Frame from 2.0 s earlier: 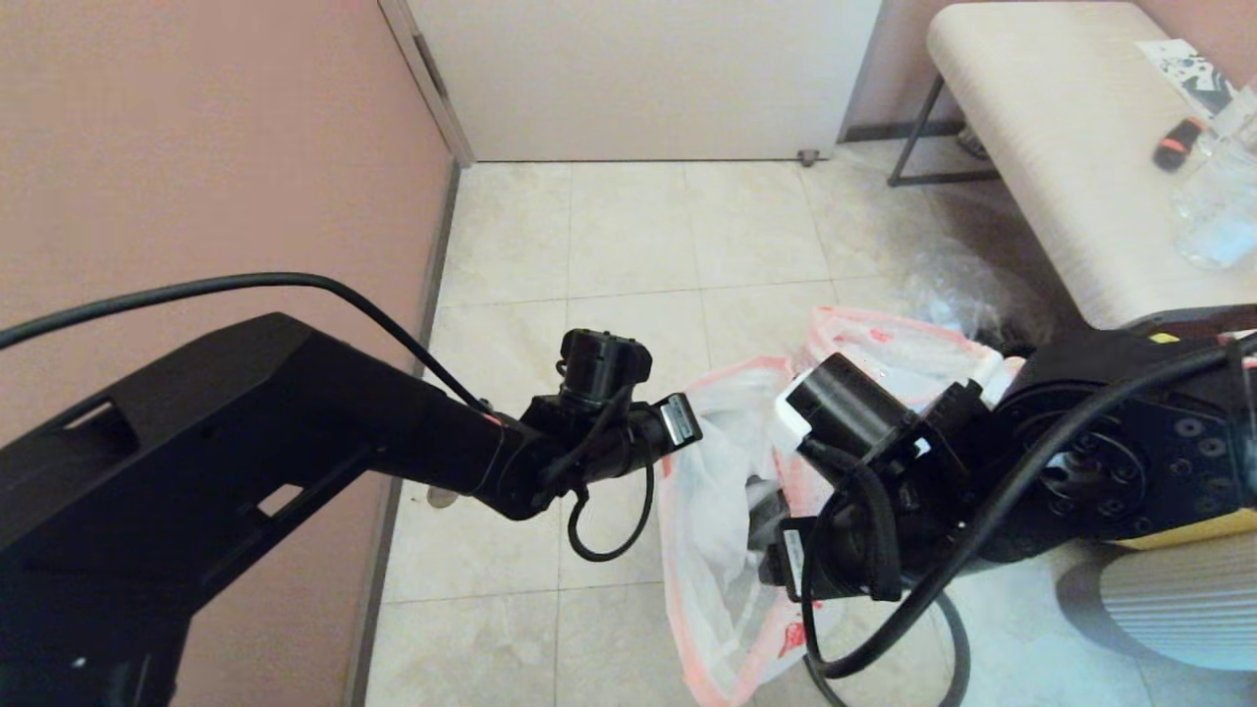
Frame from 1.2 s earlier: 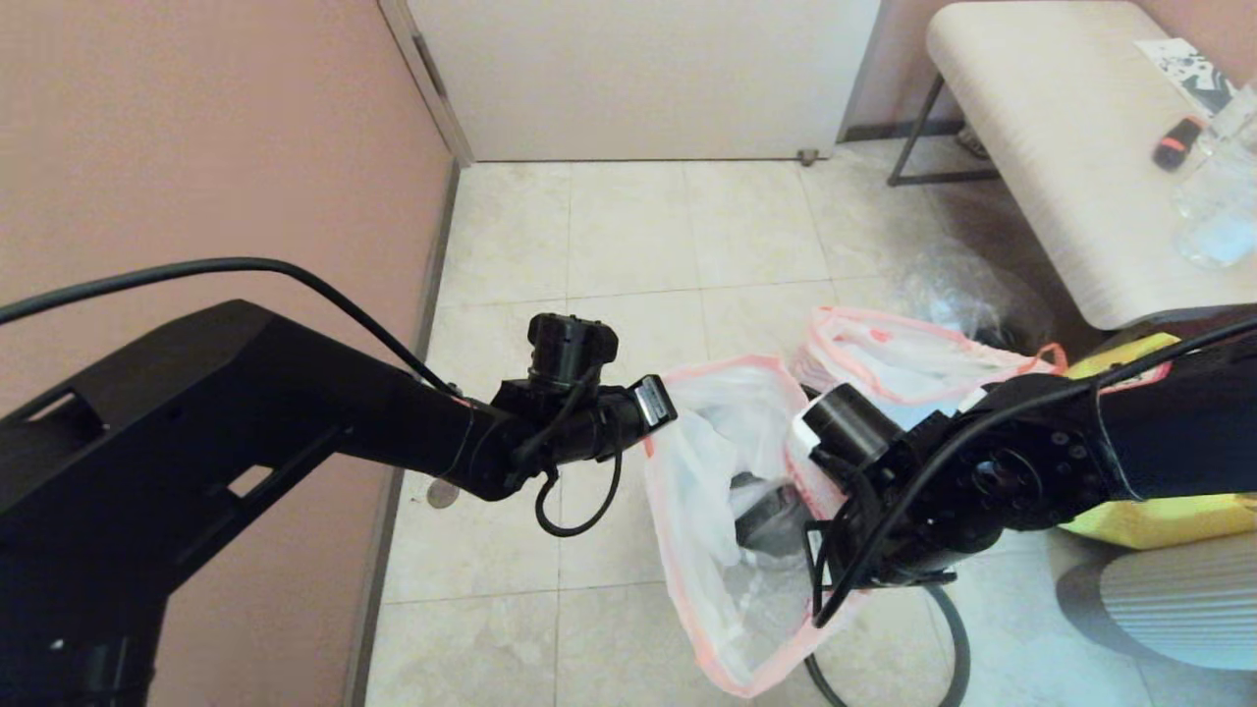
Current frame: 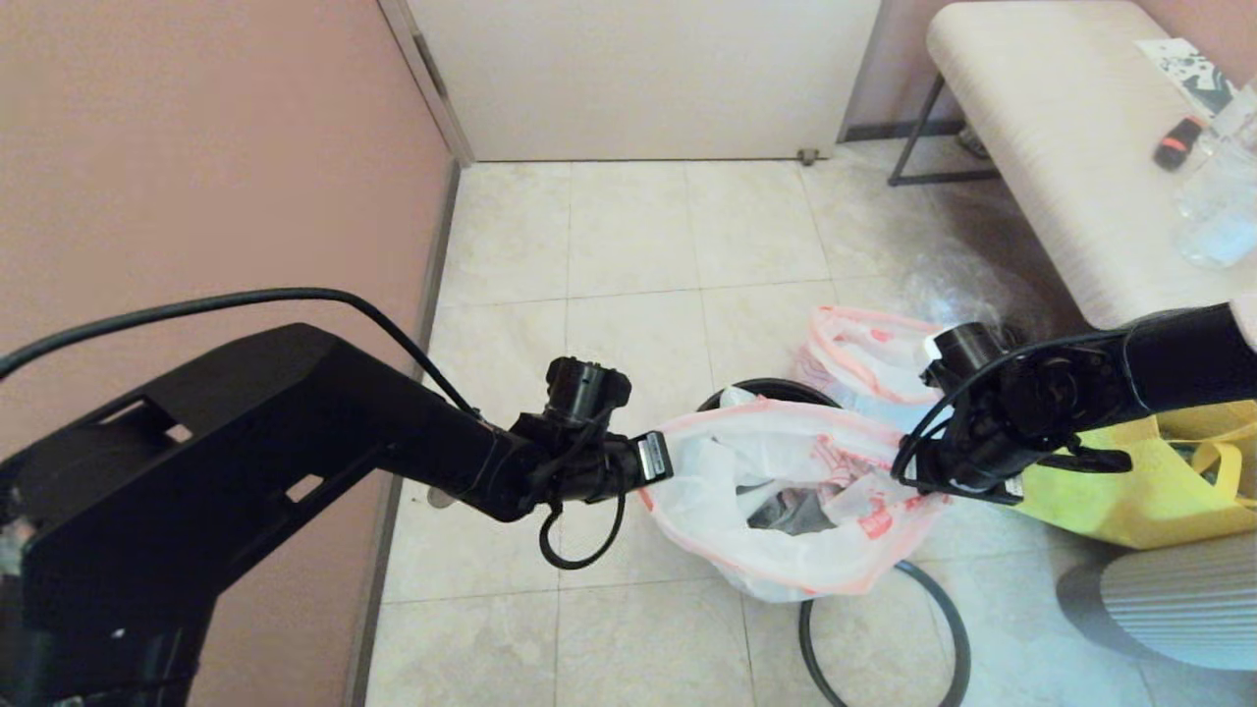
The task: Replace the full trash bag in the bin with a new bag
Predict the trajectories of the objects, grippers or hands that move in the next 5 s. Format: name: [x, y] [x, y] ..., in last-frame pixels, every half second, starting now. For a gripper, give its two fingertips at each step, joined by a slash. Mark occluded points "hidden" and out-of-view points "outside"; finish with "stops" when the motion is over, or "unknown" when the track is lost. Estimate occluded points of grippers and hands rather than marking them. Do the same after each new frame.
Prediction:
white trash bag with red drawstring: [790, 497] [788, 487] [786, 477] [792, 476] [799, 489] [804, 493] [812, 478] [824, 461] [815, 448] [789, 450] [783, 455]
robot's left gripper: [661, 466]/[662, 465] [663, 475]/[664, 475] [688, 513]/[689, 513] [691, 515]/[692, 515] [687, 502]/[688, 501] [685, 502]/[686, 502] [687, 504]/[688, 504] [688, 507]/[689, 507] [661, 511]/[662, 510] stops
robot's right gripper: [926, 484]/[928, 484] [909, 420]/[910, 421] [887, 384]/[889, 384] [865, 397]/[904, 392] [889, 453]/[972, 458] [861, 433]/[945, 451] [875, 374]/[945, 413] [909, 321]/[948, 398] [915, 279]/[936, 372] [906, 303]/[952, 386] [836, 421]/[938, 461]

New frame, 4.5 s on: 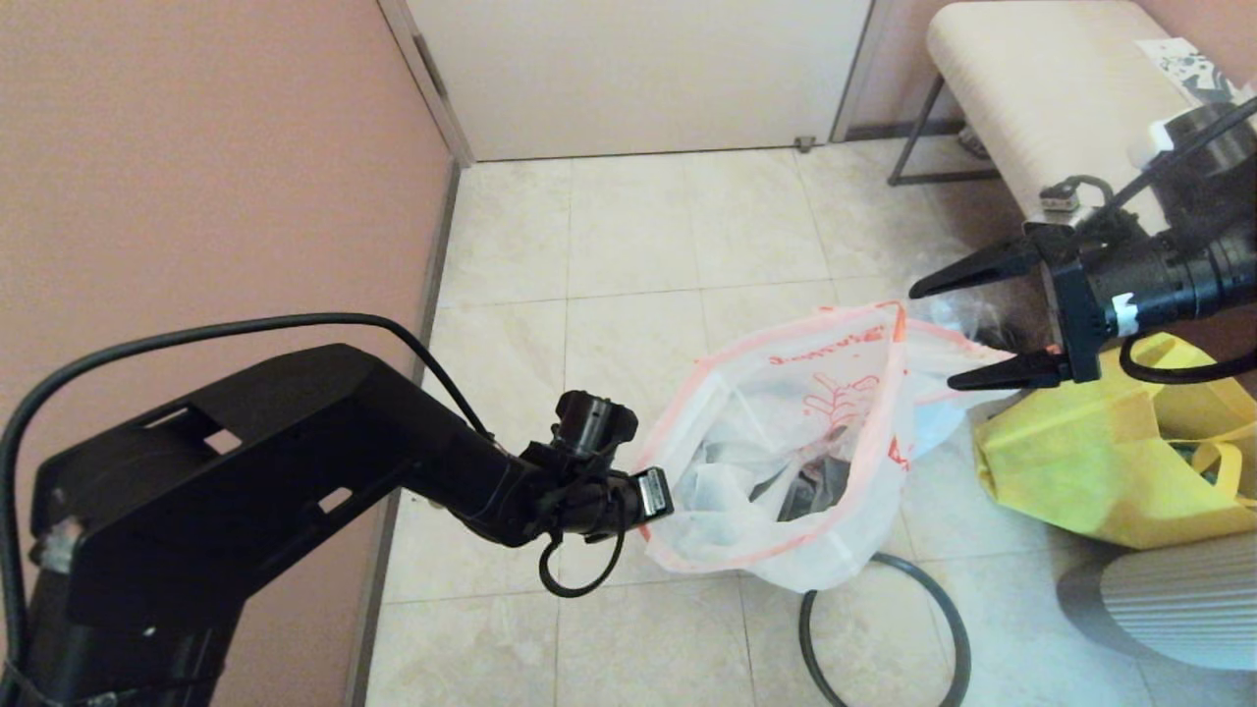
white trash bag with red drawstring: [790, 450] [784, 455] [778, 460] [772, 466] [774, 481] stops
robot's left gripper: [661, 507]/[662, 507] [663, 501]/[664, 501] [663, 497]/[665, 496] [660, 493]/[661, 492] [661, 490]/[663, 489] [660, 492]/[661, 492] [667, 513]/[669, 513] [659, 523]/[661, 523] [652, 503]/[663, 501] [620, 525]/[670, 517] [595, 573]/[668, 553]
robot's right gripper: [908, 296]/[949, 381] [839, 414]/[939, 457] [804, 494]/[909, 518] [828, 542]/[905, 556] [909, 614]/[911, 614] [898, 608]/[900, 608] [897, 596]/[899, 596] [884, 543]/[886, 543] [881, 511]/[893, 514] [856, 543]/[919, 555] [843, 539]/[931, 557]

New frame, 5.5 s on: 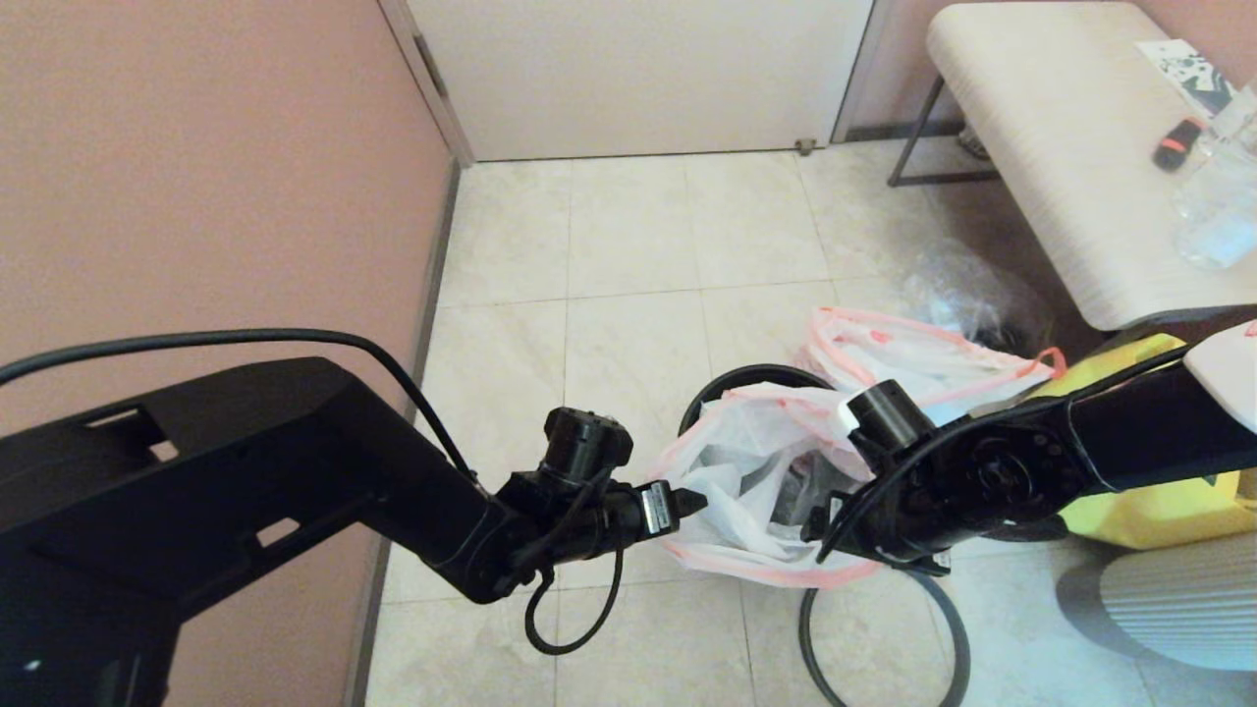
white trash bag with red drawstring: [774, 485] [771, 487] [774, 487] [780, 488] [781, 490] [779, 490] [782, 507] [767, 526] [720, 500] [688, 469] [685, 460]
black round trash bin: [770, 460] [770, 460] [770, 460] [770, 460] [771, 460] [773, 460] [776, 469] [762, 481] [718, 463] [678, 445] [672, 442]
robot's left gripper: [637, 518]/[705, 500] [612, 528]/[684, 510] [623, 545]/[691, 533] [708, 508]/[709, 507] [683, 510]/[723, 501] [671, 498]/[733, 483] [679, 500]/[709, 493] [682, 483]/[689, 481] [634, 488]/[641, 485] [604, 468]/[610, 464] [602, 465]/[607, 461]
robot's right gripper: [806, 533]/[895, 555] [788, 542]/[876, 561] [826, 546]/[927, 571] [872, 521]/[977, 556] [871, 509]/[969, 549] [863, 501]/[959, 542] [860, 490]/[956, 530] [861, 501]/[961, 539] [832, 533]/[886, 541] [782, 566]/[784, 566] [742, 527]/[744, 527]

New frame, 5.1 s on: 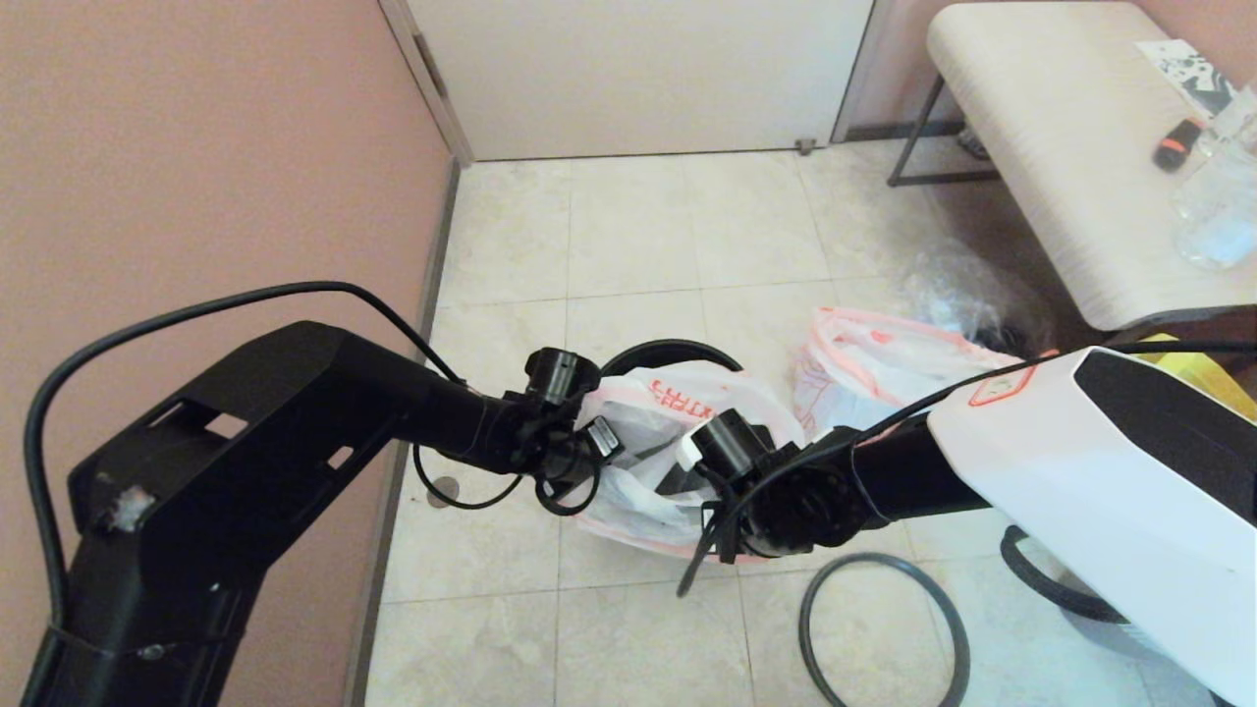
white trash bag with red drawstring: [685, 460] [689, 458] [695, 451] [704, 454] [712, 458] [715, 460] [721, 460] [723, 466] [726, 479] [728, 492] [735, 497]
black round trash bin: [672, 442] [675, 444] [679, 445] [684, 450] [690, 454] [691, 454] [692, 454] [698, 461] [707, 477] [714, 492] [717, 495]
robot's left gripper: [602, 465]/[607, 461] [607, 469]/[612, 465] [611, 474]/[616, 470] [618, 482]/[624, 478] [626, 485]/[632, 481] [626, 486]/[632, 482] [627, 487]/[633, 483] [628, 493]/[634, 489] [639, 513]/[645, 510] [644, 524]/[651, 521] [645, 521]/[651, 518]
robot's right gripper: [743, 526]/[745, 526] [789, 501]/[790, 502] [802, 461]/[804, 461] [822, 421]/[823, 421] [823, 425]/[825, 425] [828, 436]/[830, 436] [816, 432]/[817, 432] [817, 424]/[819, 424] [807, 391]/[808, 391] [807, 387]/[808, 388] [784, 413]/[785, 413]

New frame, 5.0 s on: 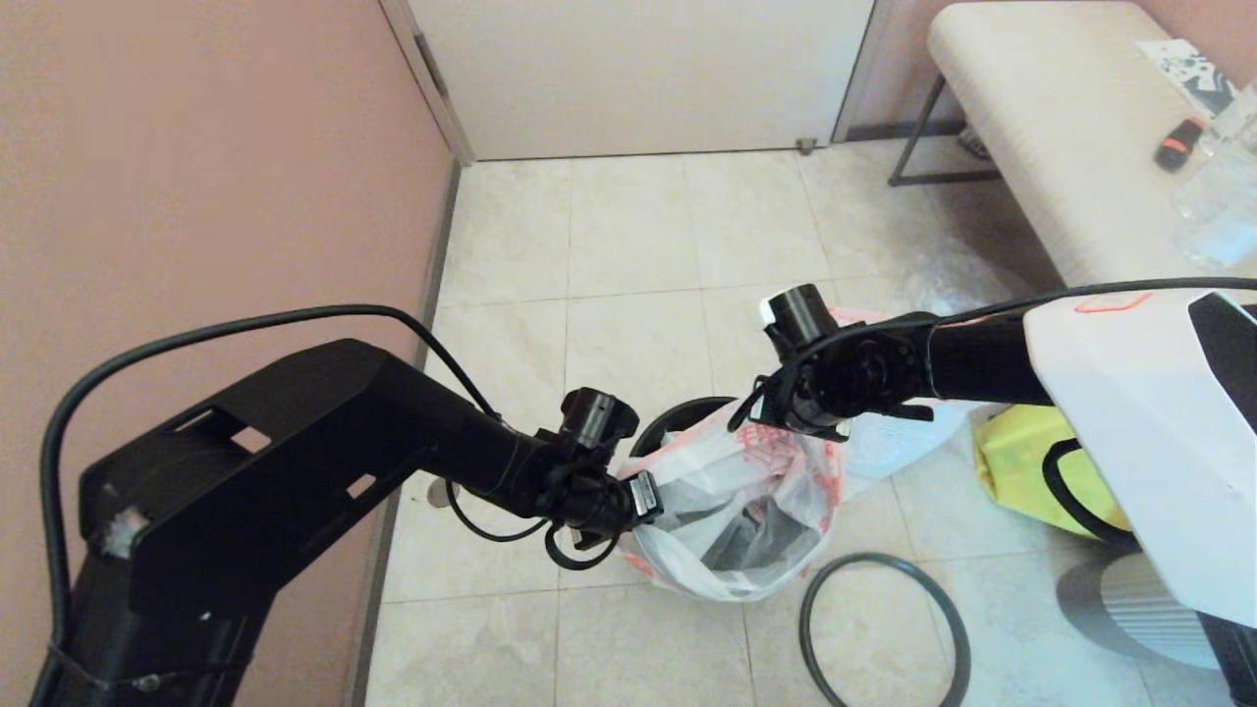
white trash bag with red drawstring: [735, 497] [733, 499] [738, 501] [758, 500] [751, 498] [757, 509] [763, 520] [768, 529] [758, 522] [723, 490] [708, 475]
black round trash bin: [717, 495] [717, 495] [723, 498] [745, 504] [737, 504] [743, 515] [748, 526] [751, 535] [739, 530] [706, 496] [693, 481]
robot's left gripper: [645, 521]/[651, 518] [645, 521]/[651, 518] [650, 523]/[656, 520] [664, 527]/[671, 524] [660, 520]/[667, 517] [655, 509]/[661, 507] [662, 517]/[669, 517] [668, 528]/[674, 528] [647, 506]/[653, 506] [620, 478]/[626, 477] [612, 469]/[618, 468]
robot's right gripper: [784, 413]/[785, 413] [767, 444]/[768, 445] [750, 412]/[751, 413] [765, 370]/[767, 371] [767, 391]/[768, 391] [761, 409]/[762, 409] [746, 401]/[747, 401] [731, 394]/[733, 395] [754, 392]/[755, 392] [784, 405]/[785, 405] [815, 402]/[816, 402]

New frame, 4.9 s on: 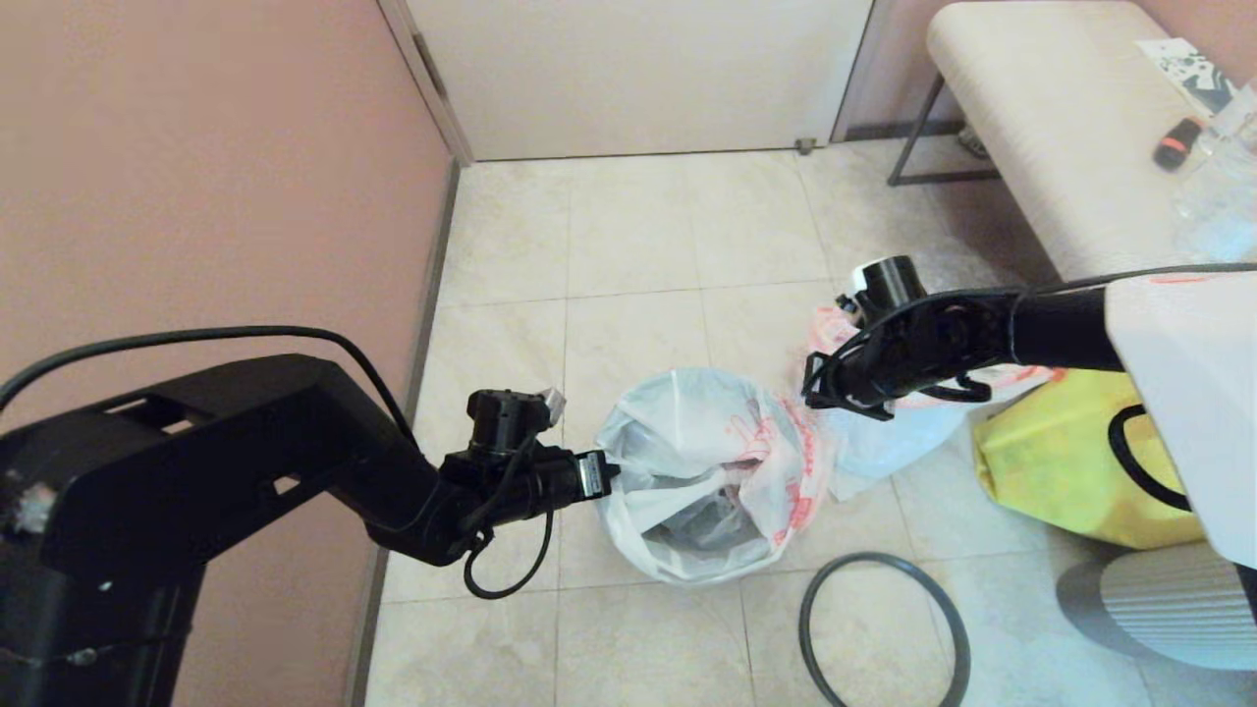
white trash bag with red drawstring: [709, 475] [702, 472] [694, 469] [691, 464] [694, 459] [702, 458] [719, 478] [720, 493] [734, 507] [738, 512] [740, 515]
black round trash bin: [693, 481] [690, 477] [687, 473] [684, 467] [682, 461] [685, 458] [702, 474] [707, 487] [720, 499] stops
robot's left gripper: [612, 469]/[618, 468] [611, 468]/[617, 467] [610, 467]/[616, 466] [605, 460]/[611, 459] [602, 459]/[608, 457] [599, 460]/[605, 458] [585, 475]/[622, 463] [580, 475]/[631, 460] [589, 480]/[646, 464] stops
robot's right gripper: [811, 400]/[812, 400] [808, 442]/[810, 442] [796, 474]/[797, 474] [792, 496]/[794, 497] [823, 522]/[824, 523] [831, 520]/[833, 521] [842, 525]/[844, 526] [806, 528]/[807, 529] [801, 537]/[802, 537] [835, 546]/[837, 547] [878, 604]/[880, 605]

